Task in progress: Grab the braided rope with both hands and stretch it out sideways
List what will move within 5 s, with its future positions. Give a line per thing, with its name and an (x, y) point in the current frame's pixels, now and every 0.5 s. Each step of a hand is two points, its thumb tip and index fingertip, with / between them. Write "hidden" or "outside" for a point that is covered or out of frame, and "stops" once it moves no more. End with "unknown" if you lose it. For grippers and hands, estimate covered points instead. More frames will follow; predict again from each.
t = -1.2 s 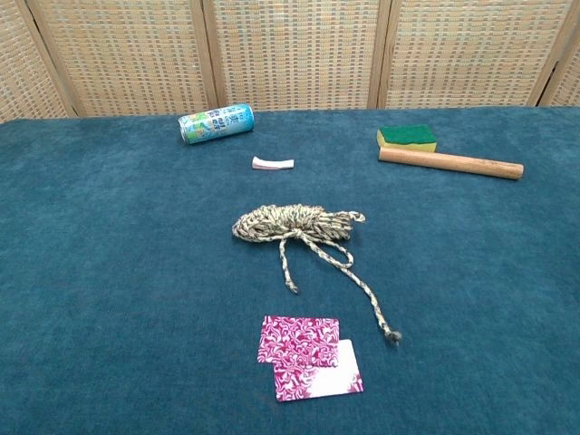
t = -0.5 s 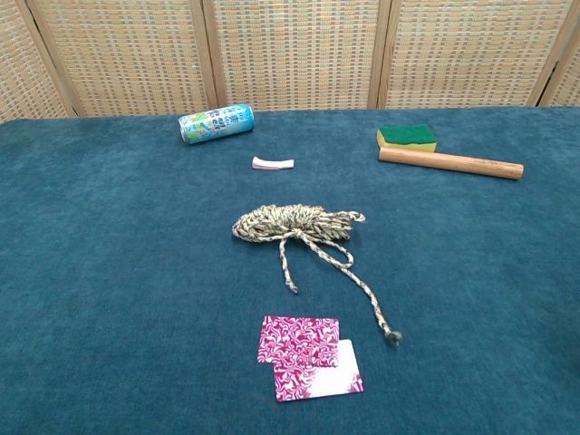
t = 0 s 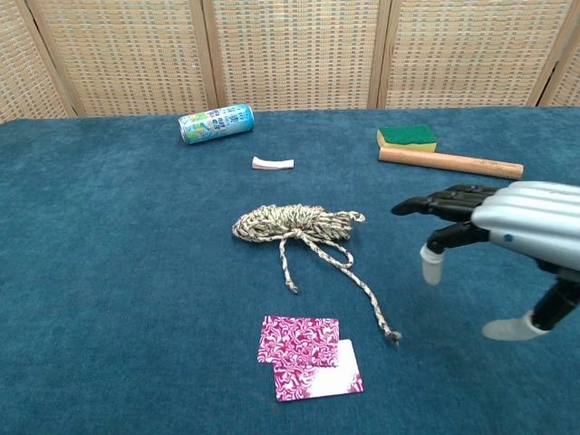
left robot hand: outside outside outside outside outside outside outside outside (92, 277)/(168, 175) (155, 271)/(209, 206) (235, 267)/(264, 244)
right robot hand: (485, 331)/(432, 282) (400, 328)/(367, 302) (396, 339)/(367, 317) (408, 336)/(383, 317) (403, 338)/(379, 321) (393, 332)/(378, 322) (385, 329)/(379, 325) (393, 298)/(388, 295) (408, 276)/(404, 274) (412, 267)/(407, 264) (408, 263)/(403, 260)

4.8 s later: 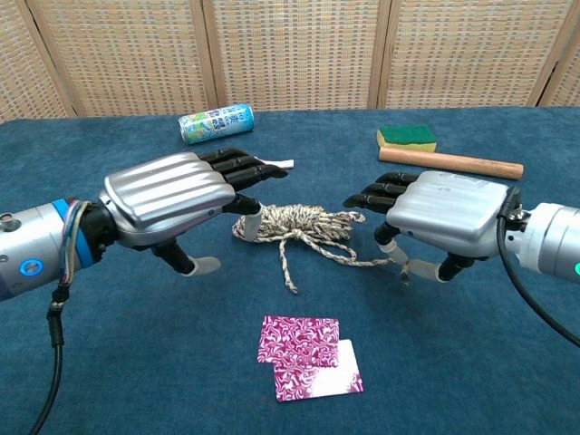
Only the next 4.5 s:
braided rope bundle: (302, 227) (302, 227) (302, 227) (302, 227) (302, 227) (302, 227) (299, 227) (289, 229) (284, 238) (282, 241)
left robot hand: (218, 264)/(250, 237) (261, 272)/(285, 253) (283, 285)/(302, 270) (279, 285)/(298, 270) (286, 287)/(299, 277) (288, 286)/(295, 280) (263, 269)/(268, 264) (174, 227)/(179, 221) (94, 220)/(99, 214) (60, 226)/(89, 175)
right robot hand: (409, 266)/(404, 262) (406, 260)/(401, 256) (406, 259)/(402, 255) (402, 259)/(398, 256) (400, 260)/(396, 257) (400, 260)/(396, 256) (408, 252)/(404, 248) (448, 230)/(443, 227) (517, 218)/(512, 214) (548, 210)/(516, 182)

